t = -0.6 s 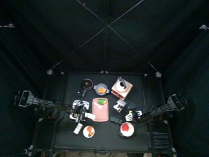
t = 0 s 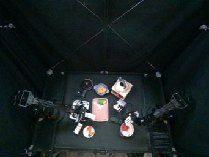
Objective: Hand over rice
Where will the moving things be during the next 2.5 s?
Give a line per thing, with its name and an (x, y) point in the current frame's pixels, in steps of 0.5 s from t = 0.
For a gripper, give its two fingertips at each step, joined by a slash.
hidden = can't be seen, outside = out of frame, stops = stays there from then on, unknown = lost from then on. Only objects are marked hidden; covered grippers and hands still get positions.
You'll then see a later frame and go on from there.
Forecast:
right gripper: (121, 121)/(123, 125) (111, 121)/(114, 127) (104, 116)/(103, 123) (98, 115)/(98, 122) (96, 114)/(93, 120) (95, 114)/(93, 120)

